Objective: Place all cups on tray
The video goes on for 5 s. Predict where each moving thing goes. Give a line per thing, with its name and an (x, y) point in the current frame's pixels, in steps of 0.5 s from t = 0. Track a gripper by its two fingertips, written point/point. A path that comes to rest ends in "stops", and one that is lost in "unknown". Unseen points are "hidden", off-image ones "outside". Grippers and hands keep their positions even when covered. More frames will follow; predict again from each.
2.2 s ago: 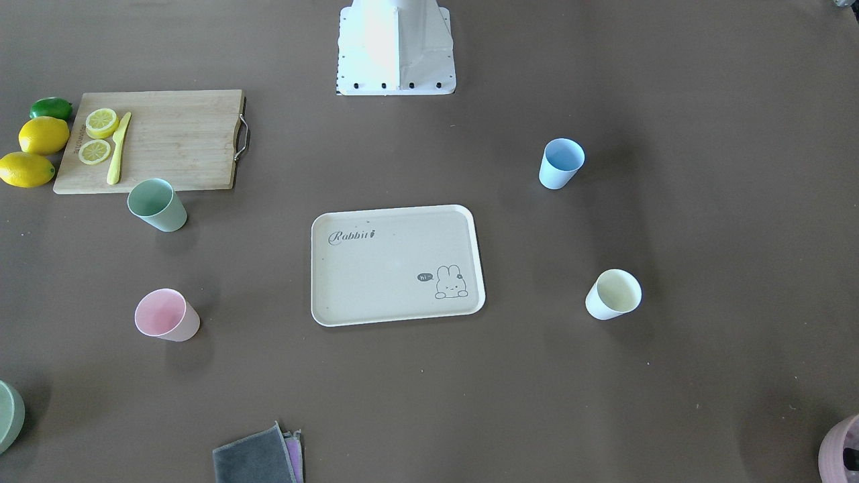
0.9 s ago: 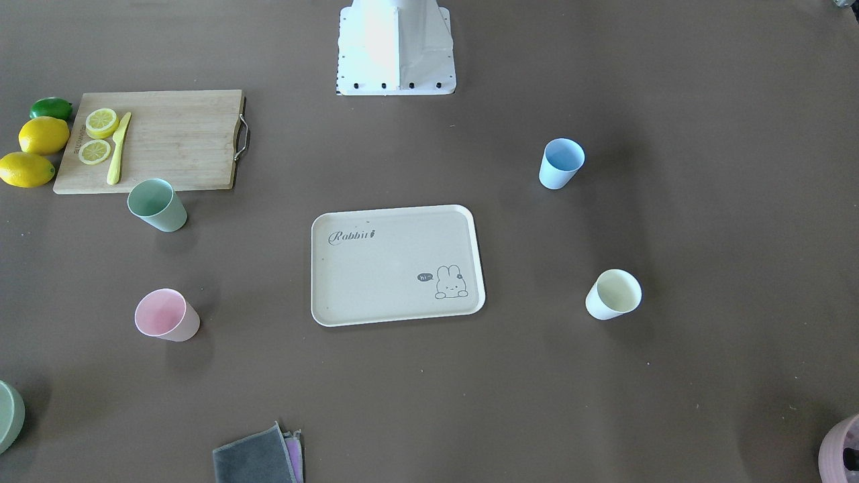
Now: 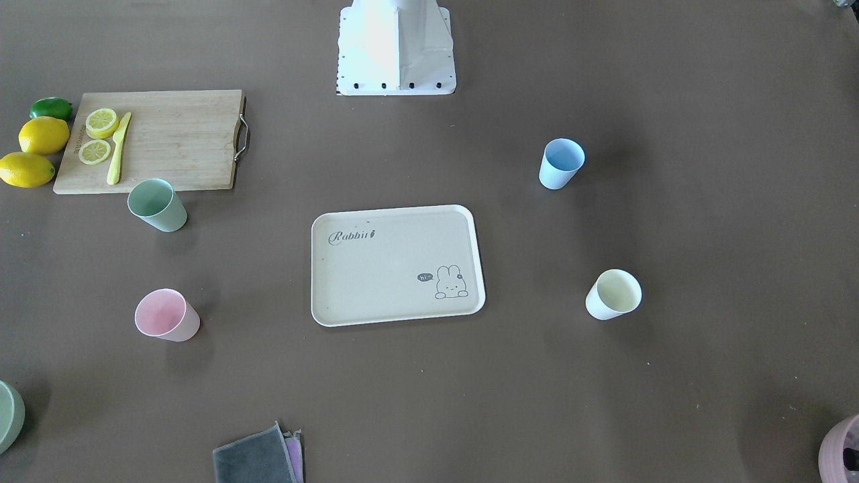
blue cup: (561, 162) (561, 162) (561, 162) (561, 162) (561, 162) (561, 162) (561, 162) (561, 162) (547, 159) (505, 175) (469, 190)
robot's left gripper: outside (848, 210)/(806, 202) (721, 198)/(676, 186) (630, 175)/(586, 166) (596, 159)/(556, 148) (598, 163)/(559, 154) (598, 169)/(561, 161) (588, 169)/(558, 162) (564, 162)/(562, 162) (526, 172)/(525, 172) (484, 193)/(482, 193)
robot's right gripper: outside outside outside outside outside outside outside (27, 202)/outside (47, 206)/outside (67, 210)/(13, 213) (121, 213)/(69, 218)

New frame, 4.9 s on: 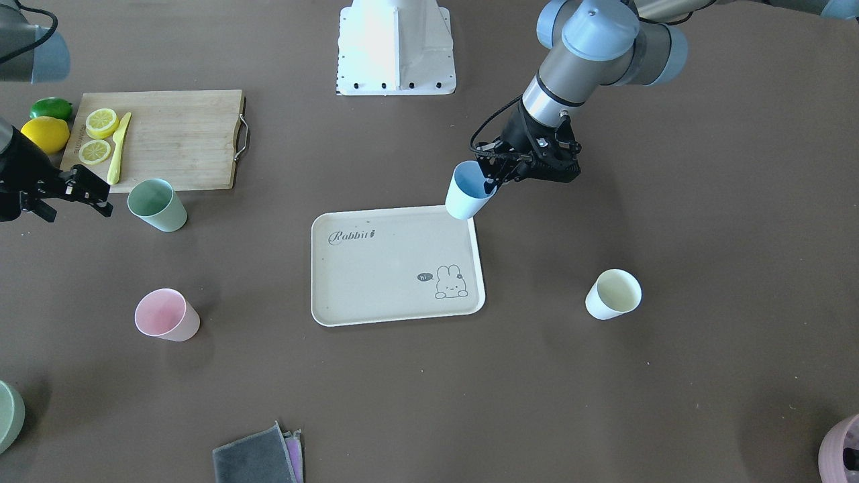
blue cup: (470, 189) (466, 192) (462, 195) (454, 208) (448, 221) (443, 227) stops
green cup: (157, 204) (157, 204) (157, 204) (157, 204) (157, 204) (170, 203) (189, 202) (246, 206) (308, 211) (322, 217) (337, 222)
robot's left gripper: (489, 190)/(487, 190) (481, 195)/(479, 195) (479, 196)/(478, 196) (469, 212)/(468, 211) (465, 223)/(463, 223) (460, 227)/(451, 226) (477, 218)/(431, 216) (526, 225)/(478, 217) (649, 266)/(594, 254) (728, 299)/(673, 286) (724, 306)/(673, 292)
robot's right gripper: (107, 213)/(54, 218) (147, 205)/(97, 212) (153, 201)/(111, 207) (152, 203)/(114, 208) (155, 203)/(119, 207) (151, 207)/(149, 207) (171, 206)/(170, 206) (228, 210)/(226, 210) (297, 216)/(295, 216) (330, 221)/(328, 221) (331, 224)/(329, 225)

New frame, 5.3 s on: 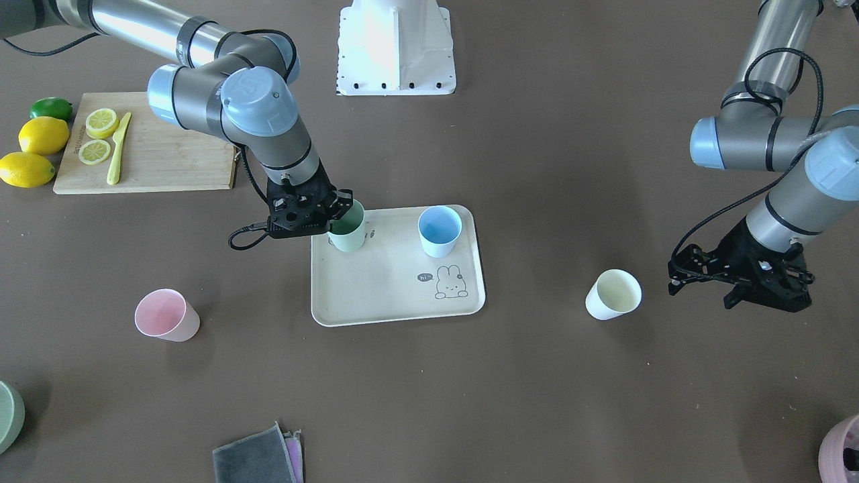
cream cup: (613, 294) (613, 294) (613, 294) (613, 294) (609, 296) (584, 295) (532, 288) (480, 281) (468, 277) (459, 274) (453, 269)
robot's left gripper: (720, 305)/(669, 292) (693, 297)/(644, 286) (653, 289)/(609, 280) (647, 290)/(611, 283) (634, 296)/(616, 293) (616, 306)/(615, 306) (560, 300)/(559, 300) (490, 279)/(489, 279) (478, 274)/(476, 274) (476, 273)/(474, 273) (466, 265)/(464, 265)
robot's right gripper: (329, 229)/(327, 230) (344, 232)/(316, 234) (341, 229)/(292, 233) (332, 222)/(281, 226) (321, 222)/(270, 225) (299, 230)/(246, 234) (215, 259)/(157, 265) (148, 291)/(88, 299) (142, 313)/(84, 322) (168, 309)/(113, 316) (172, 307)/(117, 314)

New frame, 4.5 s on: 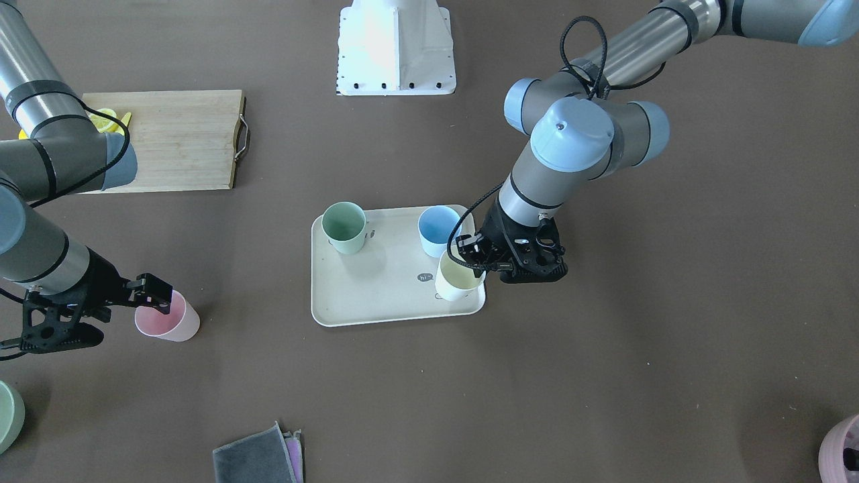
pink cup: (166, 314) (166, 314) (168, 313) (184, 307) (201, 301) (222, 294) (278, 285) (335, 275) (342, 281) (347, 288) (348, 290)
robot's left gripper: (476, 273)/(475, 273) (466, 266)/(464, 266) (467, 265)/(459, 265) (481, 260)/(435, 259) (489, 262)/(440, 260) (568, 275)/(518, 267) (692, 277)/(639, 270) (779, 274)/(723, 270) (801, 266)/(745, 263) (806, 256)/(751, 253) (833, 214)/(779, 209)
robot's right gripper: (167, 309)/(112, 317) (172, 307)/(117, 314) (169, 307)/(121, 314) (160, 312)/(154, 312) (154, 308)/(152, 308) (206, 297)/(204, 297) (286, 277)/(283, 277) (319, 277)/(317, 277) (329, 284)/(327, 284) (331, 286)/(301, 287) (217, 288)/(158, 293)

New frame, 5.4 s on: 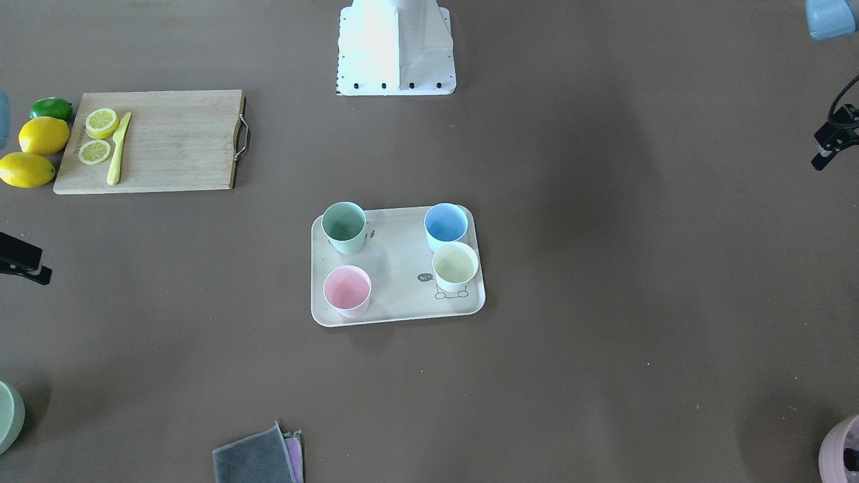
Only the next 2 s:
robot's left gripper: outside/(815, 170) outside/(847, 145) outside outside outside
robot's right gripper: (57, 279)/outside outside outside outside outside

